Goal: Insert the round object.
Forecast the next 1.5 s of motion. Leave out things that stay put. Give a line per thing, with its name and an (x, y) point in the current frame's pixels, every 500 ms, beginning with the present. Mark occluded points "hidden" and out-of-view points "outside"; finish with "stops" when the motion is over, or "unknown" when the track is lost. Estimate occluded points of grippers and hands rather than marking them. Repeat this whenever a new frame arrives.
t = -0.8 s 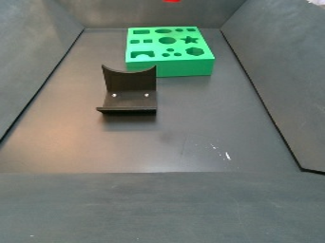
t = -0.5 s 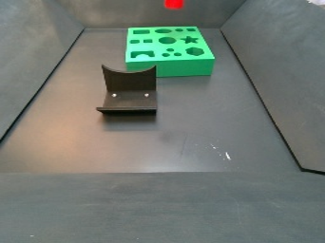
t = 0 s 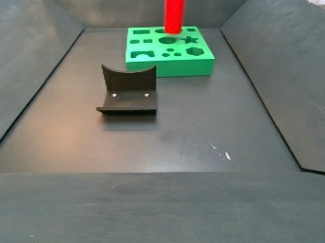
red cylinder: (174, 15) (173, 19) (169, 21) (165, 22)

